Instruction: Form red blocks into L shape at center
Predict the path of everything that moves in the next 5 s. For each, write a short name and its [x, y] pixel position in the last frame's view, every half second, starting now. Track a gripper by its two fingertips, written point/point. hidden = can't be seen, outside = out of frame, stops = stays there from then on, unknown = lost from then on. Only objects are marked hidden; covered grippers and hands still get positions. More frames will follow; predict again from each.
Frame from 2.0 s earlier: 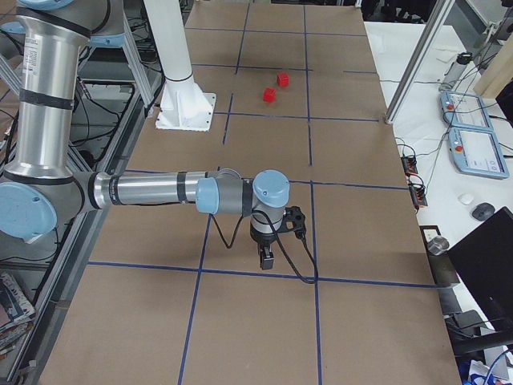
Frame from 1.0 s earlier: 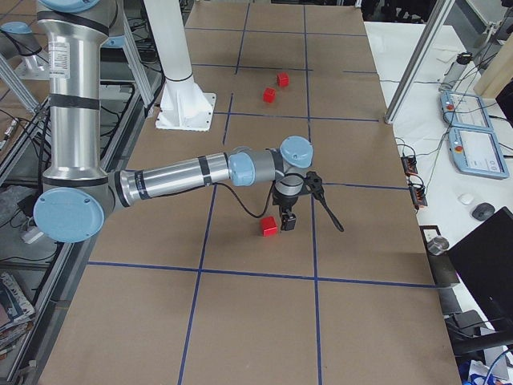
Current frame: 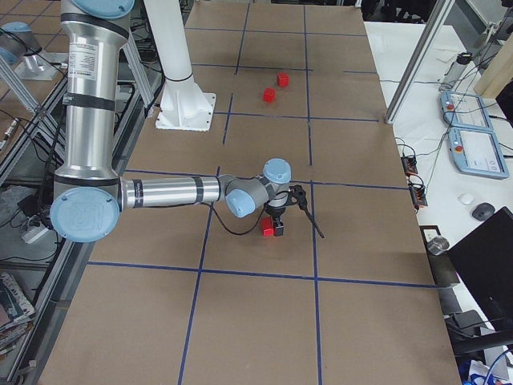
red cube block: [269, 226] [270, 221] [272, 217] [273, 192] [273, 156] [274, 120] [271, 109] [268, 111] stops
robot's right gripper: [271, 213]/[276, 234] [266, 219]/[272, 239] [269, 220]/[272, 232] [285, 178]/[287, 189] [284, 129]/[285, 138] [277, 109]/[276, 116] [272, 108]/[271, 115] [269, 110]/[267, 117] [268, 110]/[266, 118] [268, 108]/[266, 118] [277, 100]/[276, 113]

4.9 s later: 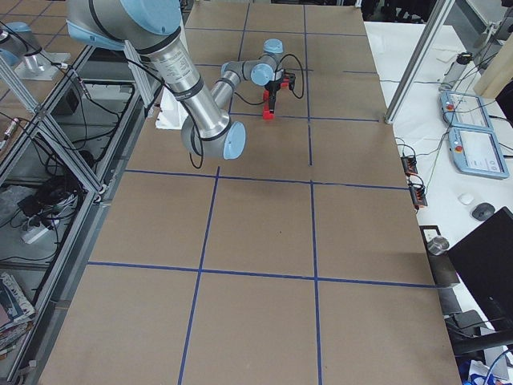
robot's left gripper: outside/[274, 5] outside/[278, 5] [297, 0]/[292, 7] [296, 19]/[291, 26] [281, 50]/[275, 57] [276, 66]/[271, 74] [275, 81]/[270, 90] [272, 89]/[268, 98] [268, 93]/[264, 102] [270, 95]/[267, 104] [272, 96]/[269, 104]
robot's right gripper: [273, 102]/[272, 114] [293, 102]/[294, 115] [314, 127]/[319, 142] [319, 172]/[330, 189] [282, 217]/[292, 240] [253, 244]/[259, 271] [250, 245]/[256, 273] stops

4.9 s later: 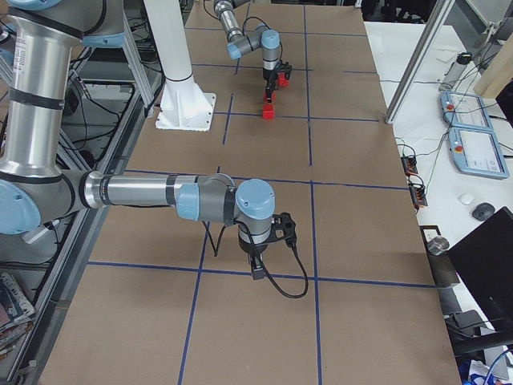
red cube block: [269, 95] [273, 93] [277, 91] [278, 97] [278, 103] [278, 110] [277, 110] stops
robot's left gripper: [272, 96]/[269, 104] [272, 96]/[270, 103] [280, 93]/[279, 99] [287, 102]/[287, 108] [283, 108]/[283, 115] [279, 111]/[279, 117] [278, 111]/[278, 118] stops

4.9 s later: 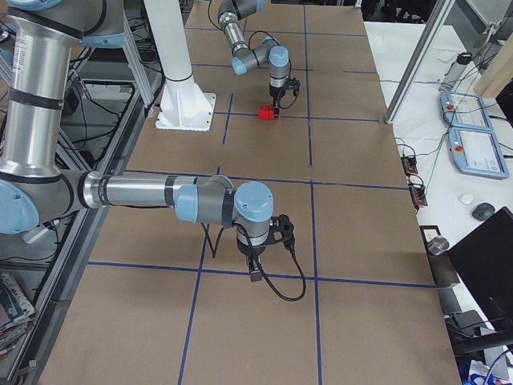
robot's left gripper: [276, 113]/[275, 119] [276, 113]/[275, 120] [275, 113]/[275, 120] [275, 113]/[275, 120] [275, 113]/[275, 120] [275, 113]/[275, 120] [275, 111]/[275, 121] [283, 102]/[282, 113] [290, 85]/[286, 93] [292, 75]/[281, 81] [290, 72]/[282, 80]

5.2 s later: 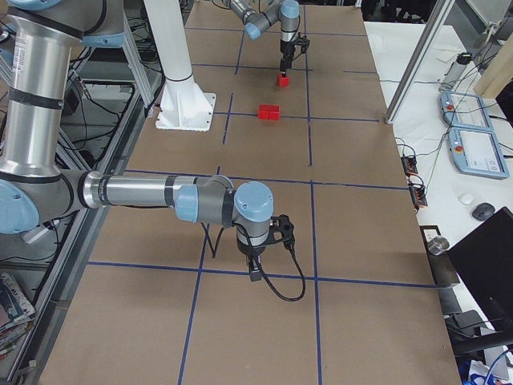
red cube block: [282, 79] [282, 79] [282, 79] [282, 79] [282, 79] [284, 79] [285, 79] [285, 80] [285, 84] [285, 87] [281, 94]
robot's left gripper: [287, 71]/[283, 79] [282, 68]/[284, 76] [281, 70]/[285, 78] [280, 73]/[283, 82] [278, 76]/[282, 85] [279, 79]/[282, 86] [280, 79]/[282, 85] [283, 80]/[286, 85] [285, 82]/[293, 85] [281, 90]/[290, 92] [276, 99]/[286, 101]

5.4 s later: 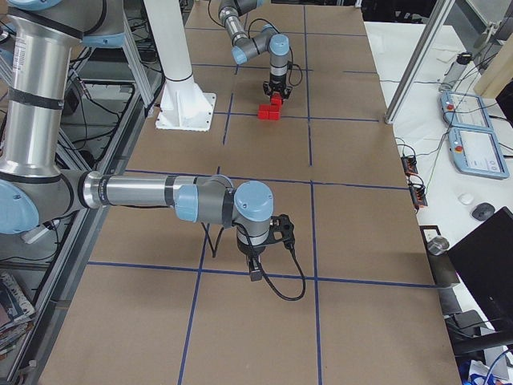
robot's left gripper: [271, 103]/[281, 105] [270, 107]/[280, 109] [270, 107]/[279, 109] [270, 107]/[279, 109] [269, 107]/[279, 110] [269, 107]/[279, 109] [267, 105]/[281, 109] [266, 96]/[281, 101] [268, 72]/[281, 80] [281, 49]/[288, 58] [292, 22]/[292, 31]

